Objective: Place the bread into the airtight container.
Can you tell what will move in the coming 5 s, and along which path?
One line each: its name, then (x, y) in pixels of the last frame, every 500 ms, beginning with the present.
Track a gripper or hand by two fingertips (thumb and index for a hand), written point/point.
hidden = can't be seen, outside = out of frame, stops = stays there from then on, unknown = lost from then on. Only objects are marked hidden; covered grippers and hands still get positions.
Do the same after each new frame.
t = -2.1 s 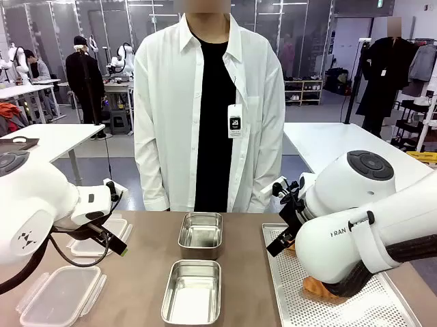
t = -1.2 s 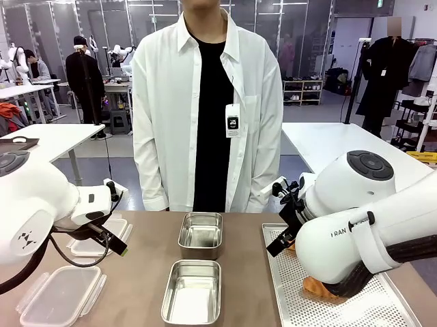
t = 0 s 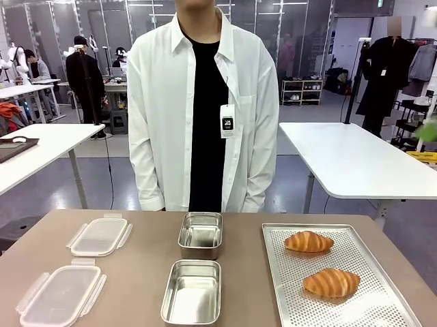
robot's right gripper: outside/(424, 137) outside outside outside (399, 160)/(435, 203) (367, 211)/(394, 247) (354, 231)/(377, 263) (344, 246)/(362, 276) (333, 258)/(348, 287) (331, 262)/(344, 291) (334, 273)/(347, 300)

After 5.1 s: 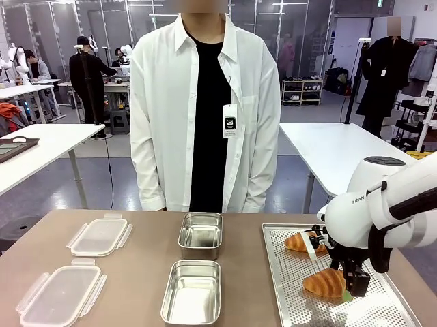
golden croissant: (331, 283) (330, 276) (329, 268) (322, 233) (263, 251) (213, 270) (208, 271) (196, 254) (201, 266) (204, 285) (198, 297)
robot's right gripper: (334, 274)/(345, 299) (333, 276)/(339, 292) (332, 267)/(336, 278) (324, 228)/(327, 240) (266, 246)/(265, 260) (213, 266)/(209, 282) (215, 264)/(211, 280) (200, 245)/(189, 255) (211, 262)/(195, 264) (210, 280)/(194, 279) (214, 286)/(177, 283)

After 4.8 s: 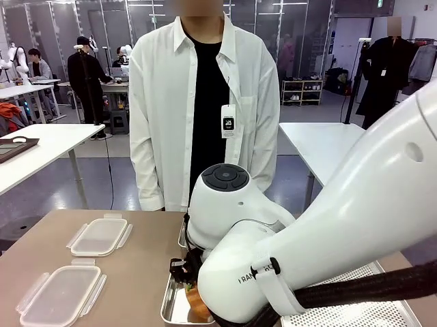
golden croissant: (200, 296) (195, 298) (191, 299) stops
clear plastic clip lid: (61, 296) (61, 296) (61, 296) (61, 296) (61, 296) (61, 296) (61, 296) (87, 290) (152, 276) (193, 288) (191, 291)
hand on the left: outside outside outside (165, 219)/(160, 228) (169, 216)/(165, 224) (155, 222)/(149, 228) (136, 230)/(129, 235) (132, 240)/(123, 246) (150, 252)/(141, 263) (167, 279)/(154, 292) (168, 280)/(160, 296)
hand on the right: outside outside outside outside outside outside outside (217, 211)/(215, 221) (217, 246)/(224, 258) (215, 284)/(231, 295) (215, 286)/(226, 302)
robot's right gripper: (210, 289)/(185, 287) (210, 284)/(177, 282) (212, 283)/(176, 281) (212, 283)/(176, 281) (212, 283)/(176, 281) (211, 273)/(174, 271) (248, 221)/(209, 220) (339, 167)/(303, 169) (380, 156)/(352, 164) (346, 198)/(323, 205) (434, 159)/(414, 146)

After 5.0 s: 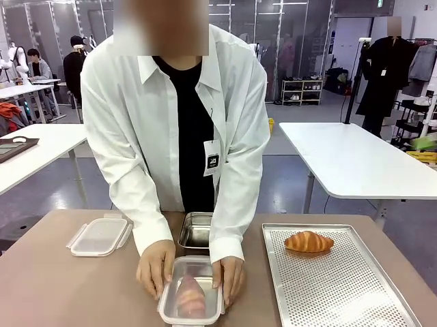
hand on the left: (168, 280)/(160, 296) (168, 295)/(160, 318) (190, 311)/(192, 326) (152, 269)/(146, 289) (148, 218)/(143, 232) (152, 198)/(149, 207) (154, 201)/(153, 209) (147, 212)/(143, 219) (135, 217)/(130, 225) outside outside
hand on the right: (215, 286)/(226, 302) (197, 258)/(204, 289) (198, 262)/(190, 284) (295, 188)/(304, 203) (278, 192)/(283, 203) (255, 206)/(258, 215) (249, 215)/(252, 223) outside outside outside outside
robot's right gripper: (434, 159)/(414, 146) outside outside outside outside outside outside (397, 158)/(398, 188) (365, 192)/(377, 222) (365, 190)/(378, 220) (360, 193)/(372, 222)

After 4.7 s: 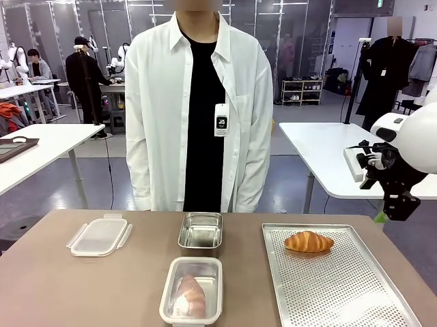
golden croissant: (309, 242) (309, 242) (309, 242) (309, 242) (309, 242) (309, 242) (308, 241) (307, 238) (293, 215) (259, 212) (238, 219)
robot's right gripper: (365, 190)/(378, 220) (344, 199)/(356, 227) (313, 210)/(324, 234) (311, 218)/(320, 239) (308, 227)/(316, 247) (308, 232)/(315, 250) (307, 239)/(311, 252) (306, 235)/(309, 246) (295, 210)/(296, 218) (254, 213)/(253, 222) (239, 217)/(238, 227)

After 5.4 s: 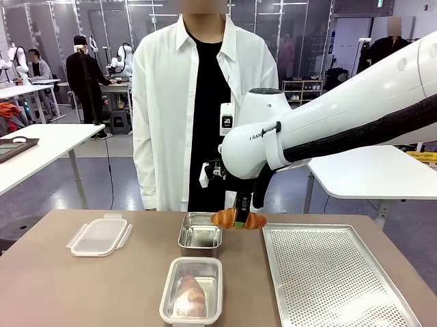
golden croissant: (238, 219) (238, 219) (223, 223) (208, 217) (207, 215) (206, 214) (208, 222) (203, 230) (201, 236) stops
robot's right gripper: (239, 218)/(238, 227) (239, 218)/(238, 227) (223, 224)/(222, 233) (212, 216)/(207, 224) (206, 211)/(196, 216) (212, 215)/(200, 216) (215, 225)/(202, 225) (216, 227)/(190, 227) (215, 225)/(189, 225) stops

